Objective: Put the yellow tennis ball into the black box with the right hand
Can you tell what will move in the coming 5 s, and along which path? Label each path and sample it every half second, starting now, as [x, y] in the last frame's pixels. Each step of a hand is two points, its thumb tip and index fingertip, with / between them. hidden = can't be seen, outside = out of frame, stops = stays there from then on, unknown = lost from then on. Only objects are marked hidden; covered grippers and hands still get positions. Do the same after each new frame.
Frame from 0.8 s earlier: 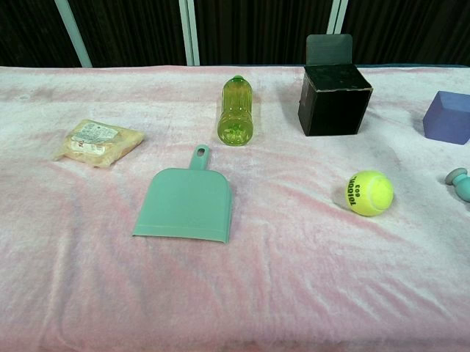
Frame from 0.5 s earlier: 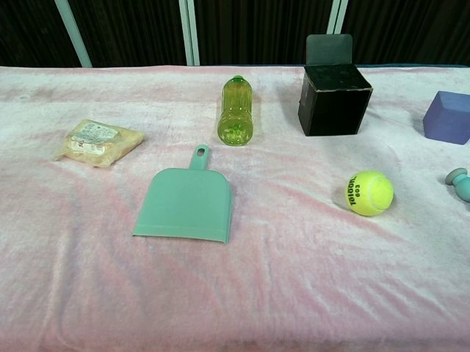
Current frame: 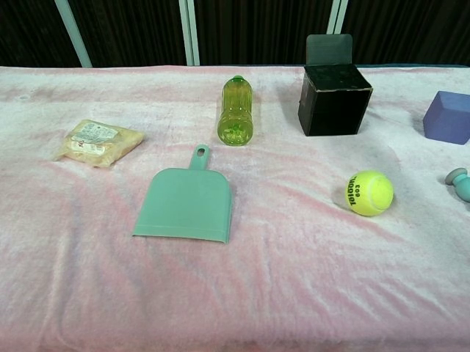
yellow tennis ball: [369, 193] [369, 193] [369, 193] [369, 193] [369, 193] [369, 193] [359, 181] [344, 159] [340, 140] [340, 121] hidden
robot hand with orange fingertips: outside outside outside outside outside [401, 217]/[399, 250] [375, 201]/[373, 232] [349, 177]/[346, 205] [334, 154]/[330, 180] [333, 132]/[327, 156] [332, 120]/[328, 143]

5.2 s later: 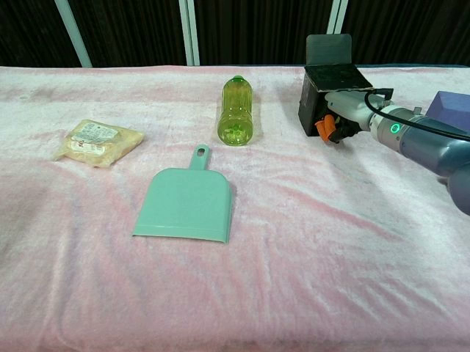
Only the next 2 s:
robot hand with orange fingertips: [328, 117]/[326, 140] [322, 120]/[319, 144] [351, 126]/[338, 133] [391, 138]/[362, 118] outside

